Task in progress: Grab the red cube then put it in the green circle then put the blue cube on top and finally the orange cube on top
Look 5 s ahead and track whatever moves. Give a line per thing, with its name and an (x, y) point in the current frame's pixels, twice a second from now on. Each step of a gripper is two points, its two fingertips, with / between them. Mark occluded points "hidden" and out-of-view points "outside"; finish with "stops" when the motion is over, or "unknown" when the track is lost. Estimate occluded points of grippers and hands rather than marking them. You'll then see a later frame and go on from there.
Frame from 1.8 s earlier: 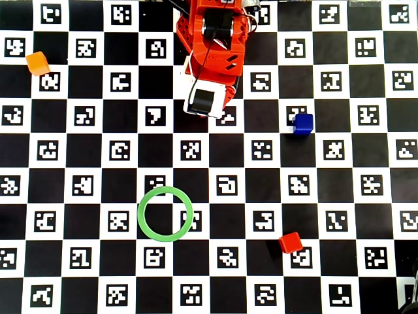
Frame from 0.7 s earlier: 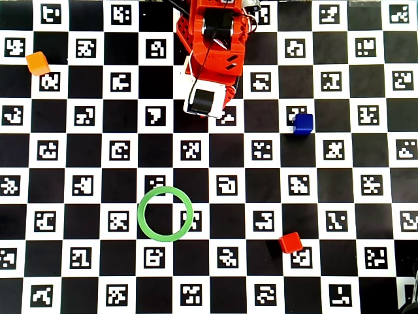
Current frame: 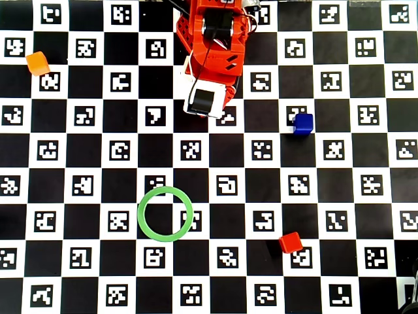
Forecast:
red robot gripper: (205, 116)/(201, 114) (205, 116)/(201, 114) (205, 116)/(201, 114) (205, 116)/(201, 114) (212, 117)/(208, 116) (212, 118)/(208, 117) (227, 128)/(222, 124) (266, 153)/(261, 146) (299, 197)/(293, 181) (311, 237)/(303, 212) (307, 262)/(299, 230)

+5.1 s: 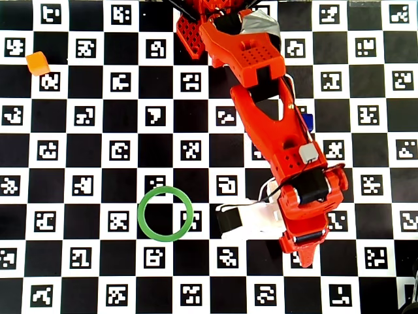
red robot gripper: (306, 266)/(297, 234) (300, 266)/(293, 232) (300, 271)/(292, 233) (300, 269)/(292, 233) (297, 260)/(292, 233) (276, 249)/(273, 227) (243, 239)/(242, 217) (211, 229)/(213, 207) (186, 218)/(188, 197) (167, 212)/(169, 191) (167, 222)/(168, 201)

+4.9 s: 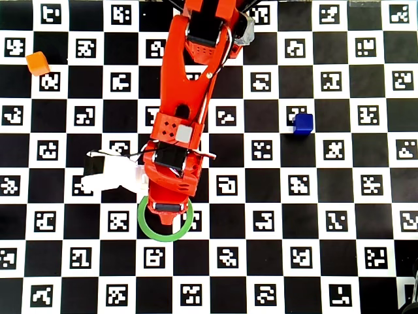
red robot gripper: (167, 222)/(168, 201) (167, 224)/(168, 203) (167, 224)/(168, 203) (163, 227)/(166, 203) (163, 227)/(166, 203) (163, 234)/(167, 202) (171, 233)/(175, 195) (210, 202)/(213, 164) (248, 171)/(251, 133) (284, 152)/(285, 113) (315, 149)/(312, 110)

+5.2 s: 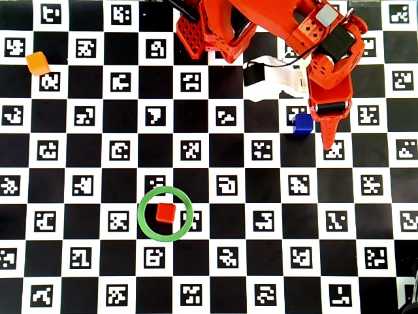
blue cube: (303, 124) (303, 124) (303, 124) (303, 124) (303, 124) (303, 124) (300, 126) (294, 131) (277, 151) hidden hidden
red robot gripper: (327, 148)/(323, 109) (327, 147)/(321, 107) (315, 153)/(312, 114) (309, 155)/(307, 116) (306, 154)/(305, 116) (306, 144)/(306, 116) (302, 141)/(302, 117) (295, 143)/(296, 122) (278, 164)/(280, 142) (222, 197)/(225, 176) (180, 220)/(184, 199)

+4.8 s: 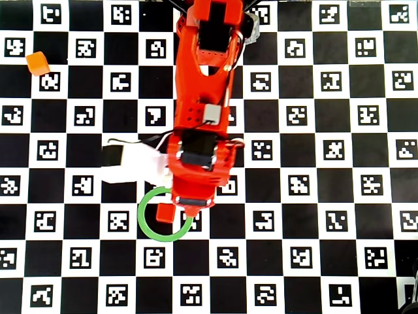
red robot gripper: (191, 214)/(195, 192) (163, 229)/(167, 208) (156, 227)/(161, 207) (152, 227)/(158, 207) (159, 223)/(164, 203) (162, 222)/(166, 201) (160, 228)/(166, 201) (157, 236)/(165, 201) (154, 241)/(163, 201) (145, 226)/(154, 185) (78, 181)/(95, 142)

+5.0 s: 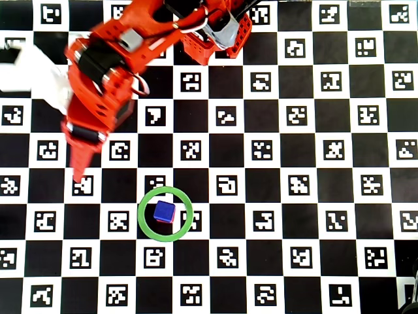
orange cube: hidden hidden (38, 63) (38, 63) (38, 63) (38, 63) (38, 63) (38, 63) (39, 63) (43, 68) (49, 92)
red robot gripper: (78, 181)/(95, 142) (46, 123)/(76, 95) (24, 81)/(63, 61) (20, 67)/(65, 52) (17, 60)/(66, 49) (13, 64)/(62, 53) (10, 68)/(58, 57) (10, 71)/(56, 59) (17, 71)/(56, 60) (32, 73)/(56, 65) (37, 99)/(60, 87)

